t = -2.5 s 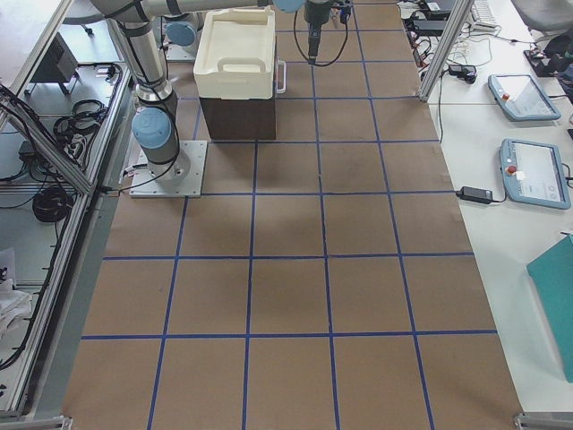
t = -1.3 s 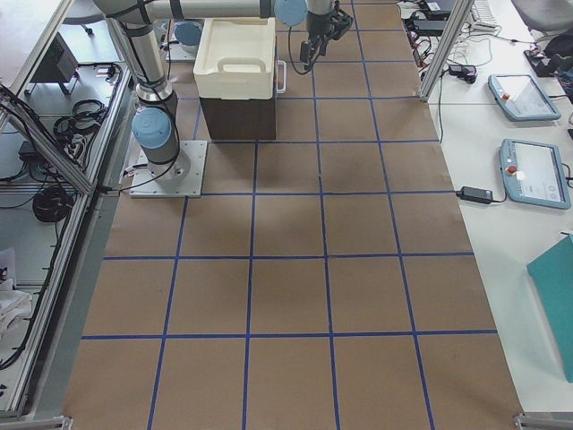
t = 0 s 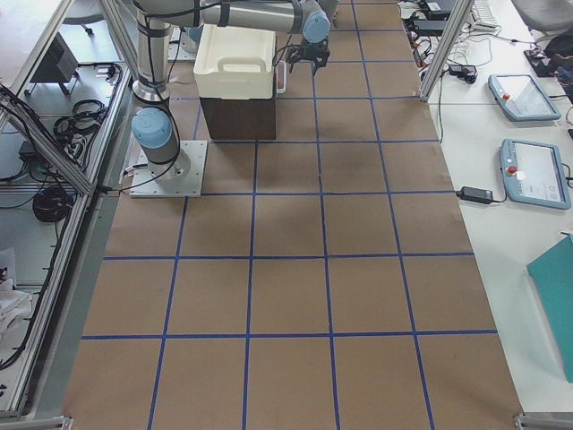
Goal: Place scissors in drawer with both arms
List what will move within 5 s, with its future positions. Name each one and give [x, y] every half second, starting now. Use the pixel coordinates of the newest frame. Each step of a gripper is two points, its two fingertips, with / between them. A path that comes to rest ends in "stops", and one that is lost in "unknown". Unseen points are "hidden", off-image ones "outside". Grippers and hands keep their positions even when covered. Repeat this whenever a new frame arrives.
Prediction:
wooden drawer with white handle: [256, 82] [256, 82] [256, 82] [256, 82] [256, 82] [257, 82] [258, 82] [261, 82] [267, 82] [272, 82] [278, 82]
robot's left gripper: outside [342, 6]/[326, 4] [344, 12]/[328, 12] [343, 14]/[327, 13] stops
robot's right gripper: [312, 75]/[290, 72] [308, 78]/[287, 73] [304, 80]/[283, 73] [302, 83]/[282, 76] [301, 84]/[281, 76] [300, 87]/[280, 79] [300, 88]/[281, 81] [307, 86]/[288, 81] [314, 85]/[294, 81] [320, 84]/[300, 82] [326, 83]/[306, 81]

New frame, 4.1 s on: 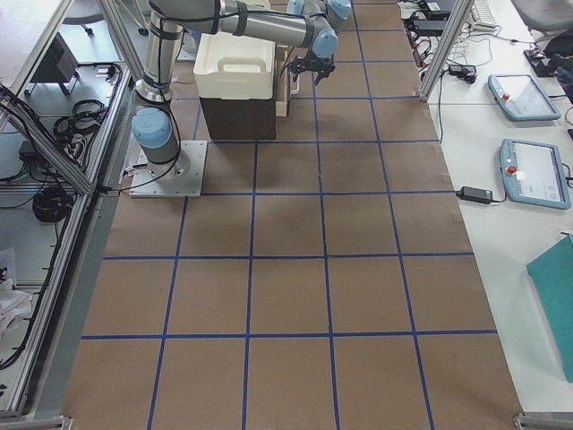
wooden drawer with white handle: [268, 82] [273, 82] [278, 82] [283, 83] [288, 83] [292, 83] [296, 84] [299, 84] stops
robot's left gripper: [342, 14]/[329, 14] [341, 15]/[329, 15] [339, 15]/[330, 15] [338, 15]/[331, 15] [339, 14]/[333, 14] [341, 4]/[334, 4] outside outside outside stops
robot's right gripper: [315, 85]/[294, 81] [321, 84]/[301, 82] [326, 83]/[306, 81] [332, 83]/[312, 82] [337, 83]/[317, 83] [341, 85]/[321, 85] [343, 86]/[324, 87] [348, 86]/[328, 87] [349, 86]/[329, 88] [349, 85]/[329, 87] [349, 66]/[329, 71]

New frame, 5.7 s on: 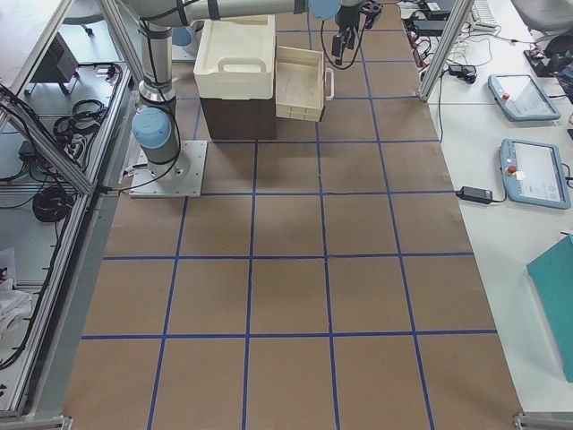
orange-handled scissors: hidden hidden [307, 34] [305, 47] [302, 57] [299, 63] [297, 67] [295, 71] [294, 73] stops
robot's left gripper: outside [312, 9]/[304, 9] [315, 28]/[306, 27] [314, 48]/[306, 47] [308, 58]/[300, 57] [306, 63]/[298, 62] [303, 67]/[295, 66] [302, 72]/[294, 71] [302, 74]/[294, 73] [299, 77]/[291, 75] [298, 78]/[290, 76]
robot's right gripper: [350, 51]/[339, 65] [344, 42]/[342, 59] [342, 45]/[341, 64] [342, 47]/[340, 66] [340, 49]/[338, 68] [338, 51]/[336, 69] [337, 51]/[334, 70] [333, 53]/[331, 72] [332, 52]/[329, 71] [326, 51]/[324, 69] [322, 49]/[321, 67]

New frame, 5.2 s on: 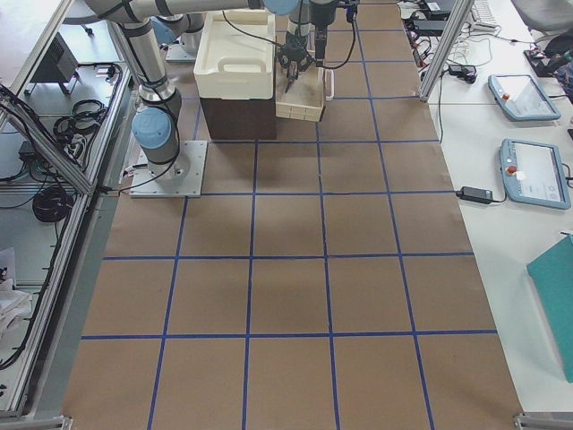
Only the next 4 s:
robot's left gripper: [298, 78]/[290, 76] [298, 78]/[290, 76] [298, 78]/[290, 76] [305, 76]/[290, 74] [315, 54]/[298, 54] [317, 6]/[301, 8] outside outside outside

